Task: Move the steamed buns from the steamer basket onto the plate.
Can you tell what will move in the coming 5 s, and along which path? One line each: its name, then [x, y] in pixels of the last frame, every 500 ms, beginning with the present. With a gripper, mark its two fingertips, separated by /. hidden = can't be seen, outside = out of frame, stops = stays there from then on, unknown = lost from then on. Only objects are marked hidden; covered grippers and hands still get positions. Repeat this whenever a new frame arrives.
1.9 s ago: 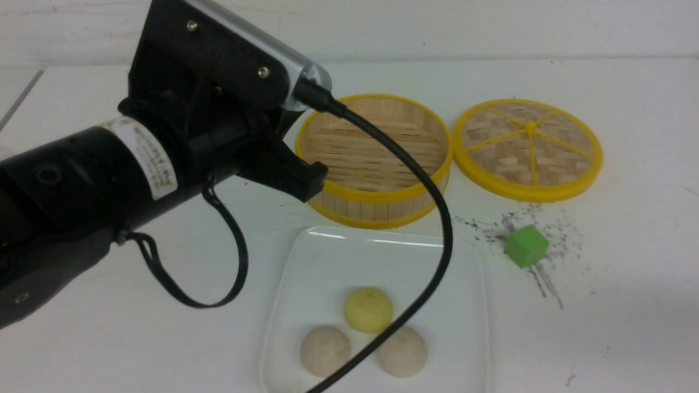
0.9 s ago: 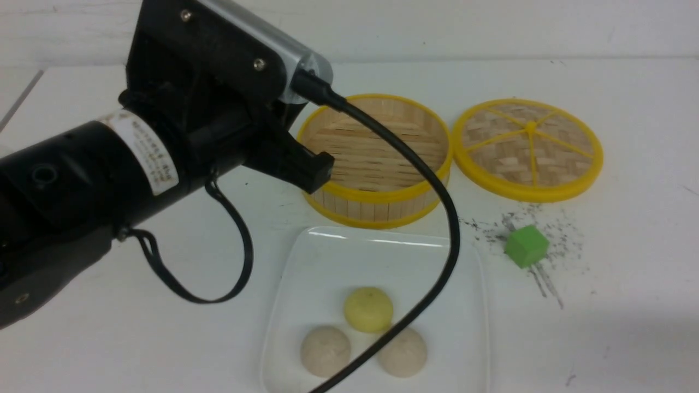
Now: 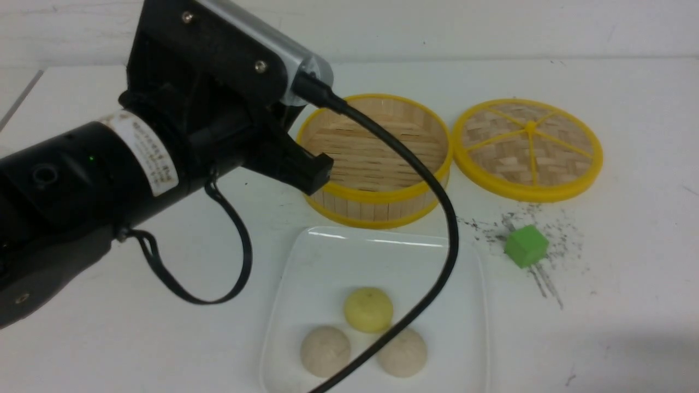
robot's left gripper: [316, 75]/[318, 76] [289, 123]/[292, 125] [229, 172]/[234, 173] [113, 237]/[119, 238] [15, 352]/[24, 351] outside outside outside outside stops

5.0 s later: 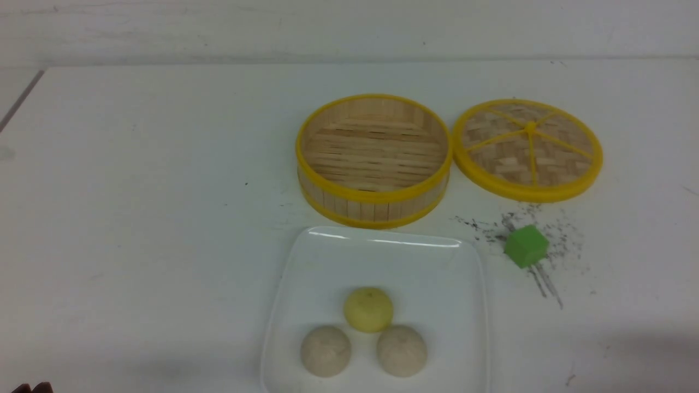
robot's right gripper: outside outside [690, 353]/outside [695, 342]/outside outside outside outside outside outside outside outside

